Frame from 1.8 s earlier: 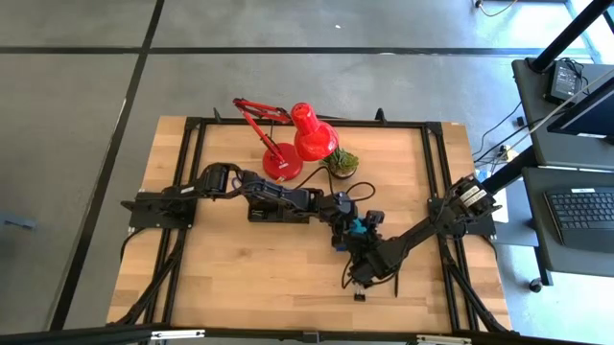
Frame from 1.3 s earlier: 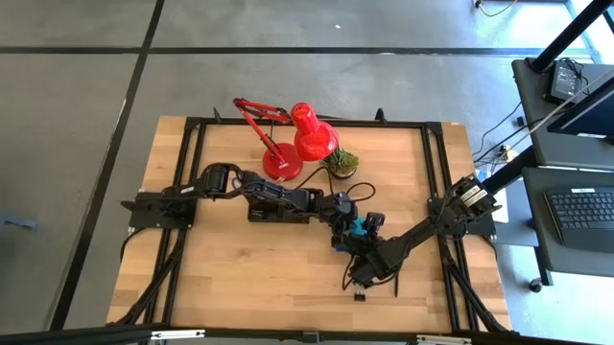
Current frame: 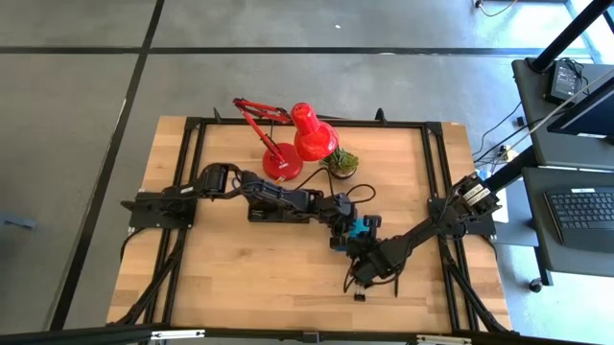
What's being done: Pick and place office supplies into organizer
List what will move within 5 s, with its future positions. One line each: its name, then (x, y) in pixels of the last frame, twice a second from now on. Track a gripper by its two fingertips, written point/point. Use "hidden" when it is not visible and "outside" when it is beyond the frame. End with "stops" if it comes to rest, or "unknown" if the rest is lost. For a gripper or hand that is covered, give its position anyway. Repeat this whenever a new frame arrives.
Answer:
blue sticky note pad: (358, 228) (352, 224) (346, 219) (333, 214) (302, 207) (296, 202) stops
robot's left gripper: (352, 229)/(352, 231) (340, 228)/(340, 236) (328, 229)/(327, 236) (291, 210)/(293, 218) (269, 208)/(271, 216) stops
robot's right gripper: (360, 236)/(360, 236) (366, 232)/(366, 232) (361, 230)/(361, 230) (331, 223)/(331, 223) (300, 211)/(300, 211) (296, 207)/(296, 207) (295, 205)/(295, 205) (296, 209)/(296, 209) (295, 210)/(295, 208) (294, 212)/(295, 206) (294, 215)/(296, 203)

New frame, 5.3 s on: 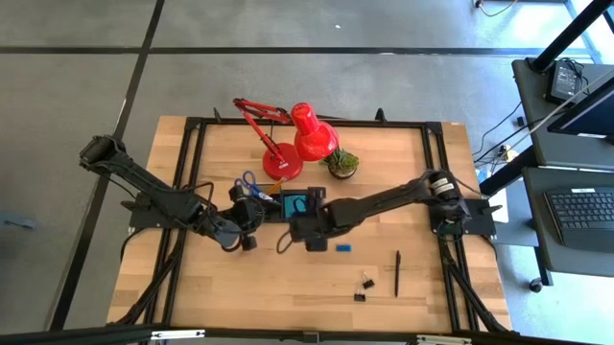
small blue eraser: (343, 247) hidden hidden hidden (343, 247) (343, 247) (343, 248) (340, 248) (327, 244) (311, 241) (310, 241)
robot's left gripper: (267, 210)/(269, 217) (267, 212)/(269, 219) (269, 213)/(270, 220) (269, 213)/(271, 220) (269, 212)/(271, 220) (269, 212)/(271, 219) (269, 212)/(271, 220) (269, 212)/(271, 220) (288, 228)/(286, 237) (301, 229)/(299, 235) (303, 234)/(301, 238)
robot's right gripper: (307, 223)/(307, 211) (334, 248)/(334, 236) (348, 259)/(347, 248) (349, 259)/(349, 249) (349, 258)/(349, 248) (350, 255)/(350, 246) (350, 253)/(350, 248) (348, 252)/(348, 248) (328, 249)/(328, 245) (316, 244)/(316, 240) (315, 245)/(315, 241)

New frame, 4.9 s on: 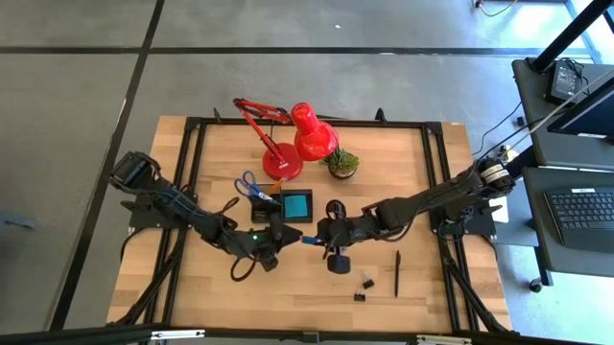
robot's left gripper: (303, 233)/(300, 238) (305, 237)/(303, 241) (306, 237)/(304, 239) (306, 240)/(305, 242) (305, 241)/(305, 241) (305, 237)/(305, 238) (287, 222)/(287, 223) (266, 215)/(267, 216) (266, 214)/(267, 216) (269, 214)/(269, 217) (277, 220)/(277, 224)
robot's right gripper: (315, 245)/(315, 241) (314, 245)/(314, 241) (313, 245)/(313, 241) (313, 245)/(313, 241) (313, 245)/(313, 241) (333, 245)/(333, 232) (334, 244)/(335, 229) (332, 242)/(333, 228) (332, 243)/(332, 228) (332, 243)/(333, 228) (340, 254)/(340, 239)

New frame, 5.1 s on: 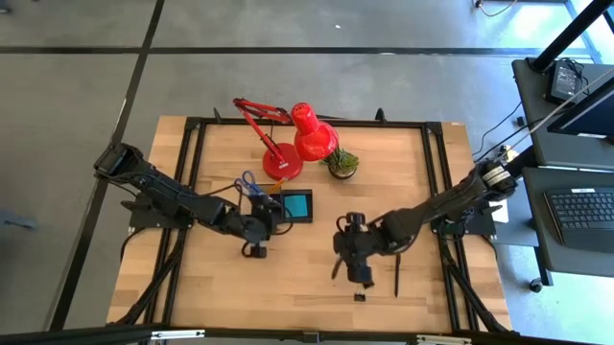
robot's left gripper: (282, 225)/(281, 229) (294, 236)/(293, 240) (294, 235)/(293, 239) (291, 235)/(290, 239) (283, 234)/(281, 238) stops
robot's right gripper: (342, 260)/(342, 245) (356, 275)/(361, 262) (378, 275)/(388, 265) (404, 264)/(418, 260) (392, 261)/(406, 259) (391, 264)/(404, 263) (391, 264)/(405, 263) (391, 261)/(405, 261) (393, 260)/(402, 259) stops

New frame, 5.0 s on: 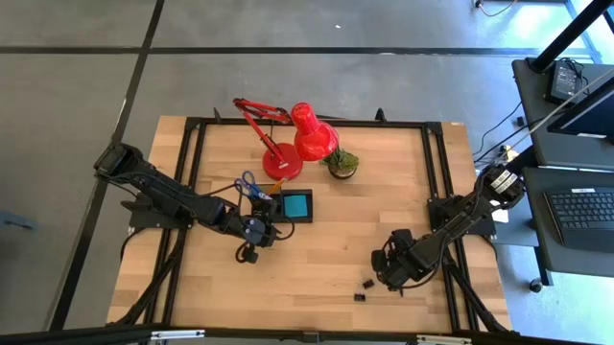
black pen: (397, 273) hidden (363, 240) (338, 239) (328, 242) (322, 244) stops
robot's left gripper: (281, 234)/(280, 237) (282, 234)/(281, 237) (292, 242)/(290, 247) (308, 231)/(305, 241) (310, 227)/(307, 238) (312, 220)/(309, 231) (311, 225)/(308, 235) (311, 225)/(308, 235) (312, 224)/(308, 234) stops
robot's right gripper: (397, 259)/(400, 258) (392, 256)/(395, 256) (355, 230)/(357, 228) (327, 223)/(330, 220) (315, 230)/(317, 227) (311, 233)/(313, 230) stops

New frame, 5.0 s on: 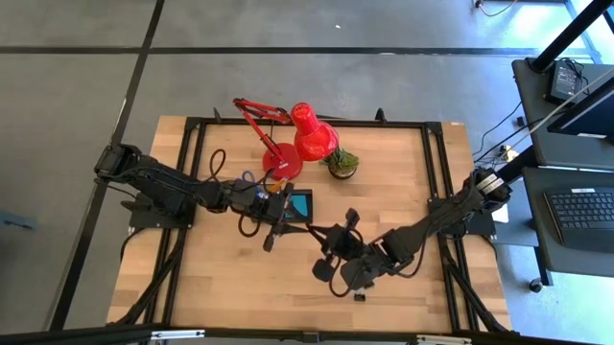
black pen: (319, 241) (319, 241) (319, 241) (313, 234) (281, 204) (264, 193) (261, 194) (262, 197) stops
robot's left gripper: (312, 223)/(309, 230) (311, 225)/(310, 229) (311, 226)/(309, 229) (310, 226)/(309, 229) (289, 203)/(289, 205) (269, 183)/(269, 185) (266, 186)/(267, 187) (264, 186)/(265, 187) (264, 186)/(265, 190) (264, 182)/(266, 188) (263, 221)/(261, 228)
robot's right gripper: (309, 230)/(311, 228) (309, 230)/(310, 228) (306, 237)/(310, 230) (310, 249)/(319, 231) (318, 249)/(328, 233) (318, 246)/(328, 230) (318, 246)/(328, 230) (318, 246)/(328, 230) (318, 247)/(328, 230) (318, 247)/(328, 230) (330, 260)/(340, 245)

